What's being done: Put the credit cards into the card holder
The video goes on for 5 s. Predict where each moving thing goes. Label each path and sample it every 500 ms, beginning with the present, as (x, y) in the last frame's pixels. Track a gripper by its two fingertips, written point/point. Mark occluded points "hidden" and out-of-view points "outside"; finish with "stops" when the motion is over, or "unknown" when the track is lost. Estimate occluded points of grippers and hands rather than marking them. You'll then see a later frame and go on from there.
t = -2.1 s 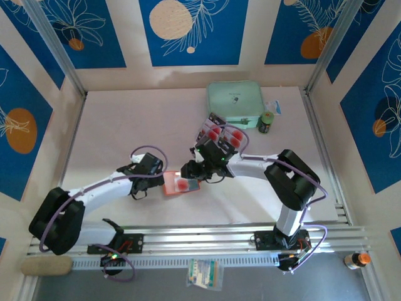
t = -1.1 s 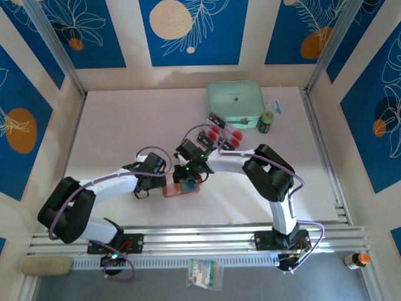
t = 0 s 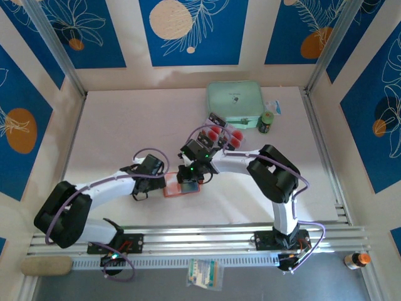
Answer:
red card holder with clear sleeves: (182, 184) (181, 184) (180, 183) (180, 183) (189, 183) (195, 182) stops
white credit card with red circles: (172, 184) (172, 184) (171, 184) (170, 183) (179, 182) (185, 182) stops
robot's left gripper: (136, 186)/(158, 181) (136, 185)/(158, 181) (137, 184)/(158, 180) (138, 177)/(160, 173) (141, 175)/(164, 171) (152, 175)/(174, 173) (153, 175)/(175, 174) (153, 179)/(175, 177) stops
robot's right gripper: (180, 181)/(181, 181) (175, 183)/(176, 183) (182, 175)/(187, 174) (195, 176)/(204, 175) (210, 178)/(210, 178) (218, 171)/(221, 171) (201, 179)/(201, 179) (195, 184)/(195, 184) (193, 185)/(193, 185) stops

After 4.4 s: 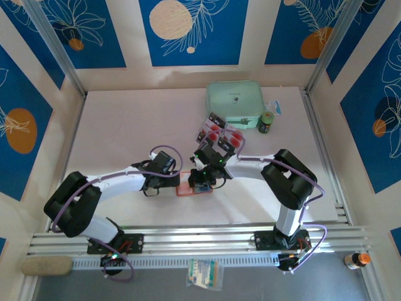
robot's left gripper: (153, 180)/(174, 179) (152, 180)/(173, 179) (148, 172)/(171, 171) (161, 166)/(184, 165) (176, 173)/(198, 173) (175, 176)/(197, 176) (175, 176)/(197, 177) (174, 180)/(194, 181) stops
robot's right gripper: (191, 185)/(191, 185) (190, 184)/(190, 184) (196, 171)/(196, 171) (209, 166)/(209, 166) (210, 168)/(210, 168) (207, 170)/(207, 170) (204, 174)/(204, 174) stops

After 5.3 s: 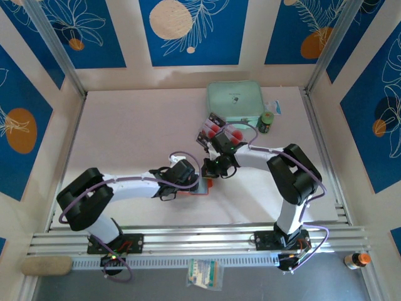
robot's left gripper: (172, 179)/(193, 180) (172, 180)/(191, 181) (173, 180)/(189, 181) (172, 180)/(189, 181) (172, 180)/(189, 180) (171, 177)/(190, 178) (170, 177)/(190, 180) (168, 177)/(189, 180) (168, 179)/(184, 181) stops
robot's right gripper: (203, 176)/(203, 176) (200, 177)/(200, 177) (199, 174)/(203, 174) (198, 176)/(201, 177) (194, 176)/(198, 177) (197, 174)/(198, 174) (202, 176)/(202, 176) (197, 178)/(197, 178) (197, 177)/(198, 177) (195, 175)/(200, 176) (192, 175)/(197, 176)

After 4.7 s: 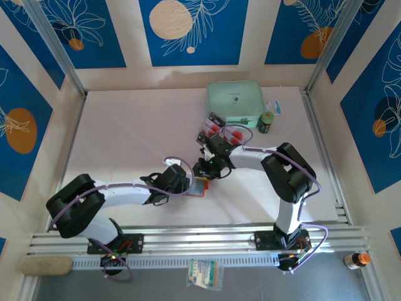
red card holder with clear sleeves: (187, 184) (187, 184) (187, 184) (187, 184) (187, 184) (187, 184) (188, 184) (193, 184) (197, 183) stops
white credit card with red circles: hidden hidden (177, 183) (177, 183) (177, 183) (177, 183) (178, 183) (183, 183) (187, 182) stops
robot's left gripper: (169, 180)/(184, 182) (167, 177)/(185, 179) (157, 170)/(177, 170) (151, 173)/(171, 173) (155, 178)/(175, 179) (155, 178)/(175, 179) (155, 176)/(176, 177) (159, 172)/(181, 172) (164, 169)/(185, 170) (165, 168)/(186, 168) (168, 166)/(189, 167)
robot's right gripper: (194, 176)/(199, 177) (190, 174)/(195, 175) (175, 167)/(181, 169) (171, 172)/(177, 174) (174, 166)/(180, 168) (201, 172)/(208, 173) (209, 181)/(213, 180) (219, 179)/(219, 179) (221, 166)/(227, 165) (215, 139)/(222, 138) (222, 135)/(228, 134)

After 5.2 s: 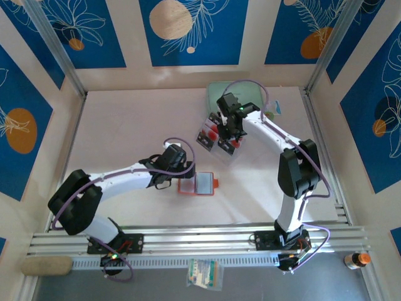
black credit card: (226, 146) (226, 146) (225, 147) (224, 146) (220, 142) (213, 158) (206, 172) (202, 172) (200, 172) stops
robot's left gripper: (168, 167)/(189, 167) (169, 166)/(190, 167) (169, 166)/(190, 167) (169, 167)/(190, 167) (168, 164)/(190, 166) (166, 164)/(187, 169) (163, 170)/(184, 175) (161, 175)/(182, 180) (159, 177)/(180, 181) stops
robot's right gripper: (226, 138)/(231, 136) (226, 142)/(231, 140) (226, 143)/(228, 141) (226, 143)/(226, 143) (224, 136)/(224, 136) (214, 154)/(214, 154) (211, 170)/(211, 170) (208, 169)/(208, 169) (206, 171)/(206, 171) stops

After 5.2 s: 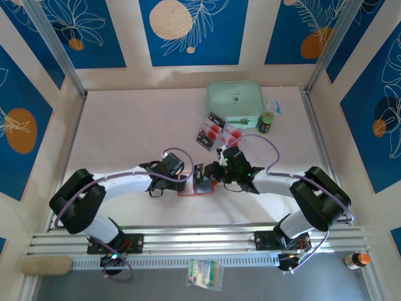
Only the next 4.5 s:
black credit card: (199, 174) (198, 175) (197, 177) (197, 179) (197, 181) (196, 182) (195, 183) (192, 184) stops
robot's left gripper: (159, 178)/(180, 182) (159, 178)/(180, 182) (159, 178)/(180, 182) (159, 178)/(180, 182) (159, 178)/(180, 182) (159, 178)/(180, 182) (158, 178)/(180, 182) (158, 178)/(179, 182) (155, 176)/(177, 178) (149, 180)/(171, 181)
robot's right gripper: (204, 172)/(204, 172) (202, 173)/(202, 173) (204, 174)/(204, 174) (203, 175)/(203, 175) (203, 178)/(203, 178) (203, 181)/(203, 181) (203, 182)/(203, 182) (197, 181)/(197, 181) (196, 179)/(200, 179) (192, 179)/(192, 179)

